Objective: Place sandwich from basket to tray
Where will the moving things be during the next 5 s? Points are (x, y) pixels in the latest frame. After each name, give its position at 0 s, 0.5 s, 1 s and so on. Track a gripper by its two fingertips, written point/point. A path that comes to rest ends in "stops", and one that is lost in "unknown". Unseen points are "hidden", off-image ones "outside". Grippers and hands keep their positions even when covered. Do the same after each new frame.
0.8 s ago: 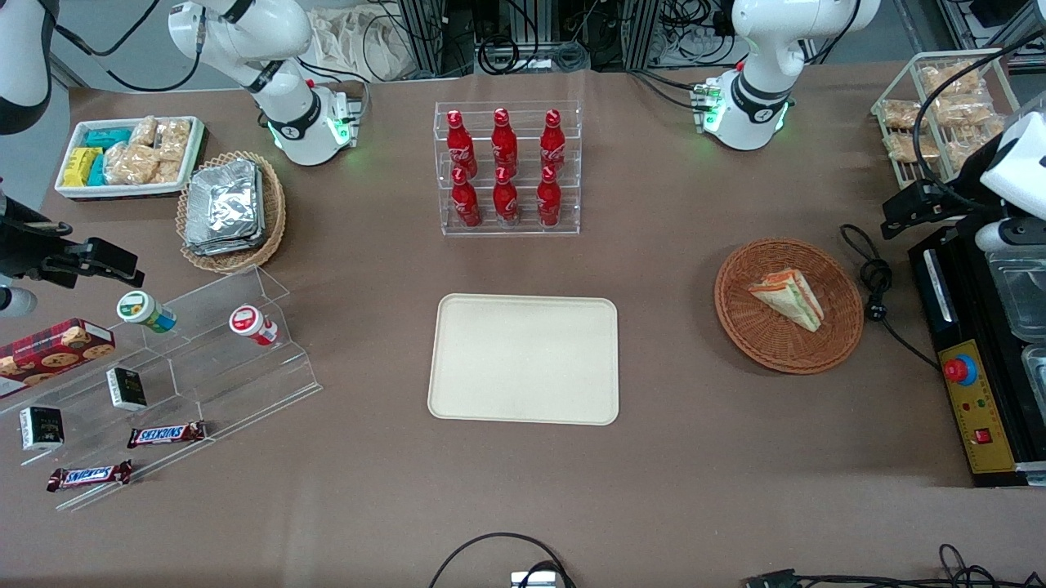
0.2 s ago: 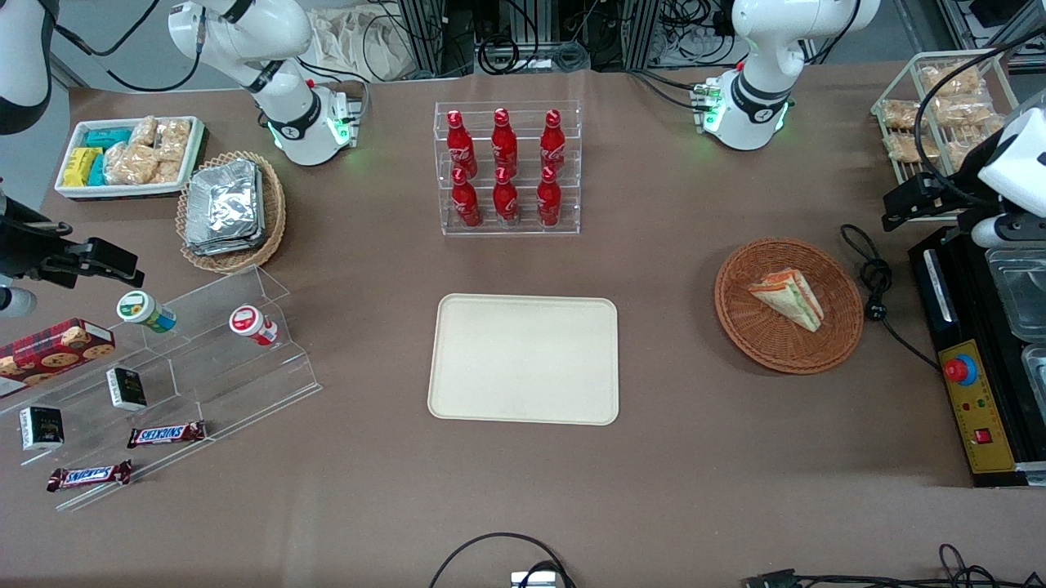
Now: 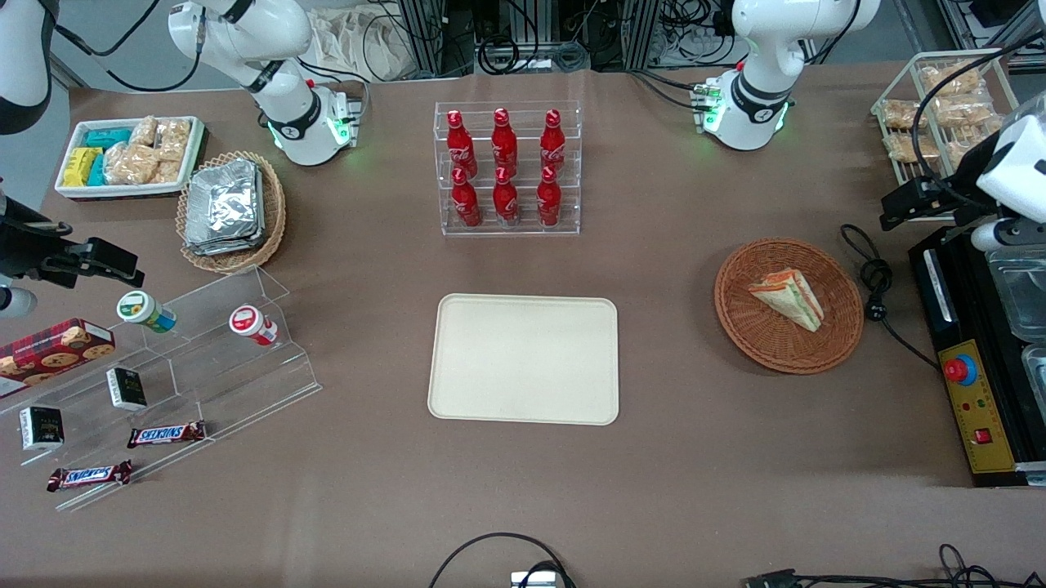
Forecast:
triangular sandwich: (789, 297) (789, 297) (789, 297) (789, 297) (789, 297) (789, 297) (790, 297) (797, 298) (805, 301) (758, 316) (710, 330)
gripper: (886, 225)/(953, 219) (852, 258)/(905, 238) (817, 277)/(857, 251) (797, 283)/(829, 255) (787, 286)/(817, 259) (778, 295)/(807, 268) (777, 297)/(805, 272) (788, 293)/(799, 283) (811, 288)/(818, 284) (786, 298)/(795, 298) (715, 306)/(724, 307)

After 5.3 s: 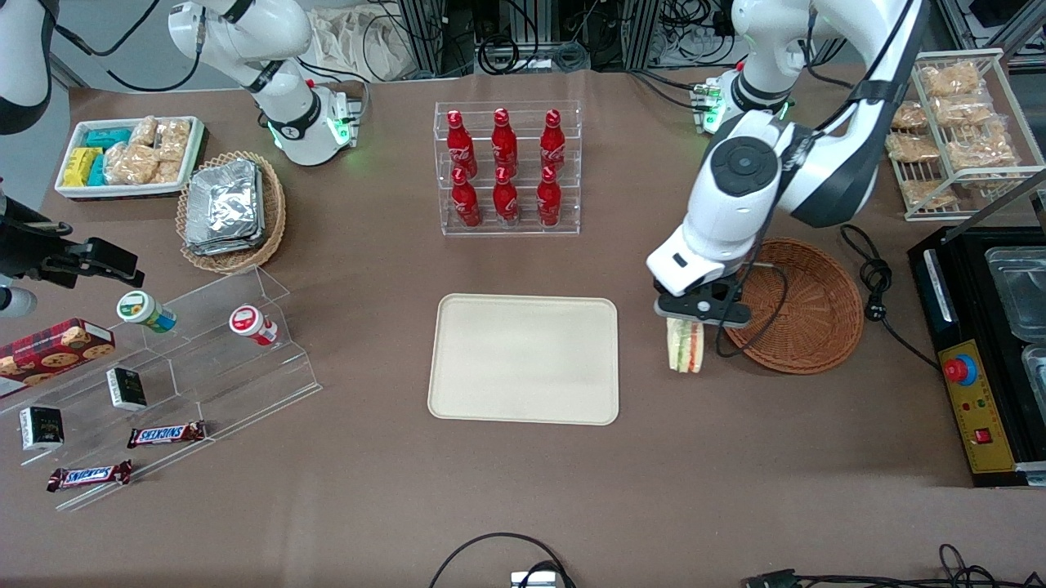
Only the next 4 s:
triangular sandwich: (685, 338) (633, 353) (604, 358) (595, 356) stops
gripper: (684, 310)/(693, 312) (631, 328)/(639, 329) (602, 336)/(610, 337) (591, 339)/(598, 340) (573, 342)/(604, 346) (588, 367)/(638, 365) (683, 388)/(739, 371) (741, 375)/(799, 355) (807, 328)/(870, 313)

